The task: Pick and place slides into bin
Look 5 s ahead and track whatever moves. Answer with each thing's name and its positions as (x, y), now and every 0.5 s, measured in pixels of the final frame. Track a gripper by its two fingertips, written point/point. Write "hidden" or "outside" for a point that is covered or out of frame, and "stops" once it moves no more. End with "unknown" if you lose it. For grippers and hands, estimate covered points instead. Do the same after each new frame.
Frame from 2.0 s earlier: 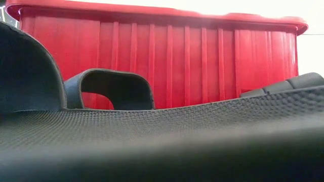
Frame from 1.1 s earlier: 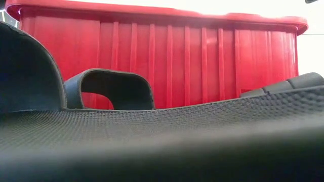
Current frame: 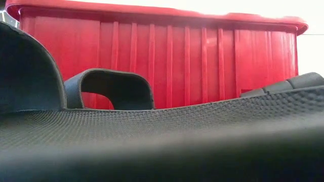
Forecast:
black slide with grooved strap: (287, 92) (287, 92) (287, 92) (287, 92) (287, 92) (286, 92) (279, 92) (276, 92) stops

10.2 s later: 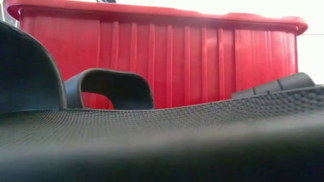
red plastic bin: (158, 63) (158, 63) (158, 63) (155, 61) (153, 61) (152, 62) (150, 63) (149, 63) stops
left gripper: outside outside outside outside outside outside outside outside outside (124, 55)/(147, 55) (133, 62)/(153, 62)
right gripper: outside outside (223, 38)/(240, 38) (223, 38)/(240, 38) (221, 42)/(240, 42) (219, 46)/(239, 46) (218, 48)/(238, 48) (241, 46)/(259, 46) (264, 44)/(281, 44) outside outside

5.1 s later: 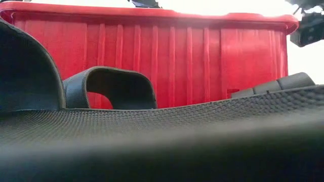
red plastic bin: (148, 64) (147, 64) (146, 64) (146, 64) (146, 64) (146, 64) (145, 64) (141, 65) (137, 65) stops
right gripper: outside (315, 83)/(323, 94) (316, 80)/(323, 91) (318, 88)/(323, 95) (318, 94)/(323, 99) (315, 97)/(323, 101) (316, 99)/(323, 102) outside outside outside outside

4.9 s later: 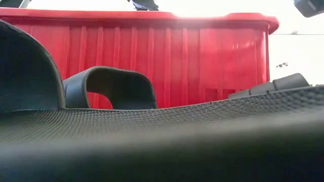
left gripper: (134, 63)/(154, 63) (132, 63)/(152, 63) (132, 63)/(152, 63) (132, 63)/(152, 63) (132, 63)/(152, 63) (128, 57)/(148, 57) (124, 51)/(144, 51) outside outside outside (99, 45)/(119, 45)

